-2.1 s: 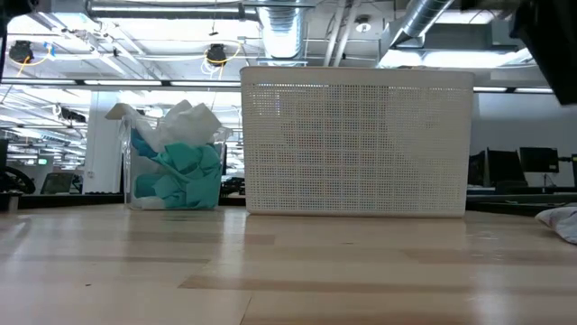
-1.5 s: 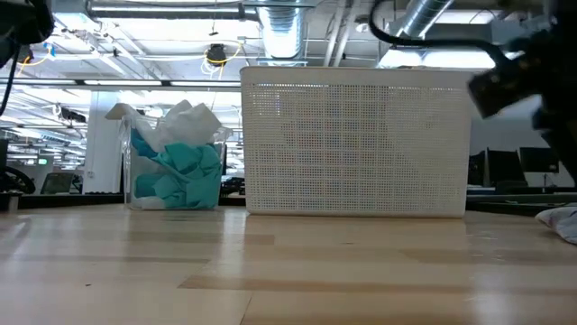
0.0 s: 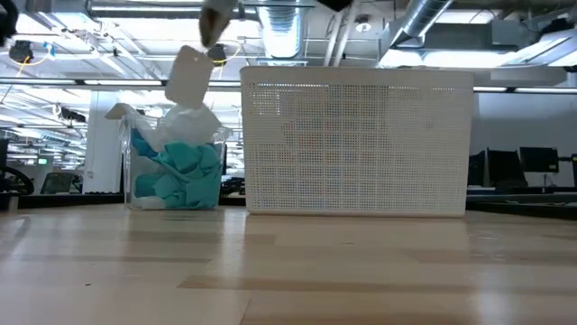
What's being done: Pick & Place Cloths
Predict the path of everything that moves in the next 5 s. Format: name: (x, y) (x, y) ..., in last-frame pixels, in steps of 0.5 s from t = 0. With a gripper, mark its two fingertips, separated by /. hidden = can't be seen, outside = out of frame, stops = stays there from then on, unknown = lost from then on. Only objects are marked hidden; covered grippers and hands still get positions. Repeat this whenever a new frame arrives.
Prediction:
grey sock with tag: (213, 14) (158, 8) (133, 4) (135, 3) hidden hidden (2, 188) stops

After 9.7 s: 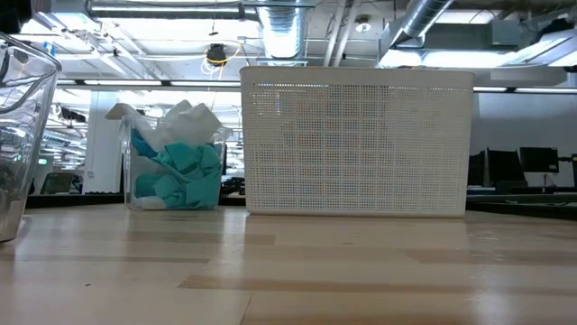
grey sock with tag: (2, 188) (2, 188) (2, 188) (14, 188) (20, 188) stops
clear plastic bin: (16, 135) (16, 135) (17, 136) (34, 143) (43, 146) stops
robot's right gripper: outside outside outside outside outside outside outside outside outside/(459, 3) outside/(470, 15) (480, 49)/(463, 66)

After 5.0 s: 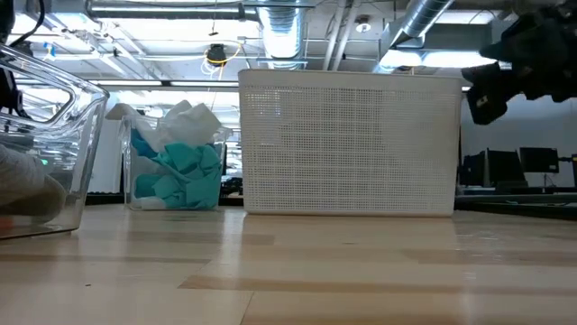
robot's left gripper: outside outside outside outside (60, 22)/(59, 22) (63, 49)/(62, 49) (65, 54)/(65, 54) (88, 29)/(87, 29) (105, 38)/(105, 38) (85, 30)/(85, 29) (87, 32)/(86, 31)
robot's right gripper: (480, 49)/(463, 66) (474, 73)/(458, 90) stops

